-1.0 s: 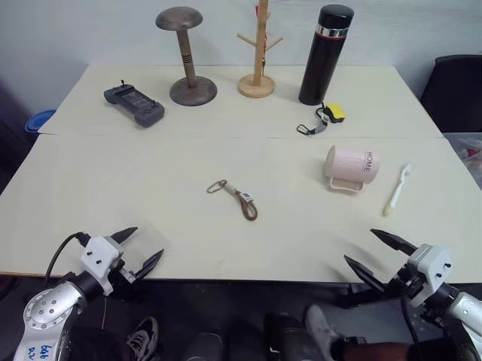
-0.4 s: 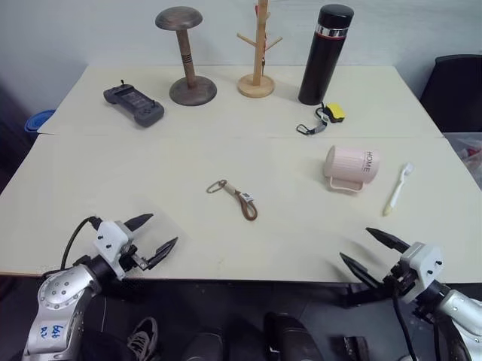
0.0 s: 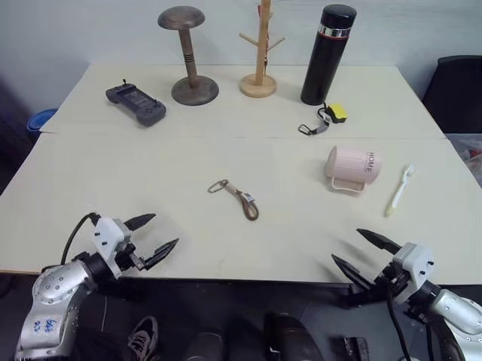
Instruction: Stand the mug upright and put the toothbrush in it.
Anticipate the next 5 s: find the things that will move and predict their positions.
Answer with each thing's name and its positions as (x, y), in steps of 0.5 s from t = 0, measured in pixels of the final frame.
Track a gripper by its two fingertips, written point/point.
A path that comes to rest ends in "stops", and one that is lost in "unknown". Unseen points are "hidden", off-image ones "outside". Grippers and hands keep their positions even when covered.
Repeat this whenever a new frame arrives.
brown loop keychain: (236, 199) (236, 199) (242, 197) (171, 169) (101, 191) (66, 225) (61, 221) (58, 224) (44, 234) (43, 235) (52, 230)
pink HOME mug: (352, 167) (352, 167) (352, 167) (344, 163) (346, 164) (352, 166) (344, 163) (342, 163) (316, 159) (283, 164) (253, 175)
white toothbrush: (398, 189) (398, 189) (398, 189) (390, 184) (392, 185) (398, 189) (391, 184) hidden hidden (372, 179) (382, 182)
left gripper: (157, 214)/(179, 238) (229, 174)/(232, 203) (239, 189)/(237, 196) (166, 169)/(168, 173) (103, 170)/(116, 179) (82, 159)/(112, 179) (161, 198)/(175, 226) (162, 203)/(178, 232) (164, 197)/(182, 225) (160, 199)/(178, 228) (152, 204)/(171, 233)
right gripper: (331, 254)/(356, 229) (325, 250)/(354, 218) (329, 248)/(363, 220) (306, 231)/(332, 199) (303, 231)/(325, 200) (315, 238)/(335, 209) (327, 190)/(356, 191) (330, 175)/(344, 175) (320, 161)/(327, 159) (295, 162)/(305, 154) (269, 170)/(284, 154)

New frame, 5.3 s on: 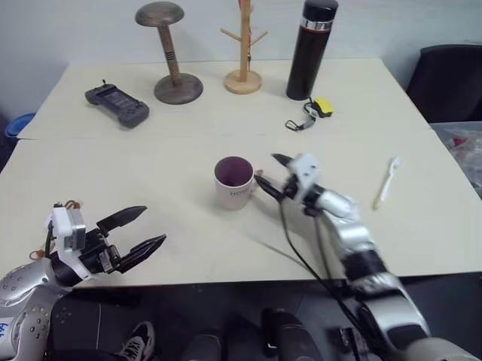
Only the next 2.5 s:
brown loop keychain: (56, 227) (62, 223) (67, 219) (66, 219) (59, 224) (56, 227)
white toothbrush: (388, 183) (390, 183) (396, 186) (376, 163) (314, 104) (228, 120)
left gripper: (148, 207)/(166, 235) (162, 193)/(179, 223) (186, 188)/(199, 223) (188, 189)/(202, 225) (168, 183)/(188, 213) (154, 193)/(178, 217)
right gripper: (254, 174)/(271, 154) (357, 221)/(387, 204) (384, 205)/(406, 198) (359, 168)/(369, 165) (310, 125)/(316, 120) (220, 138)/(231, 130)

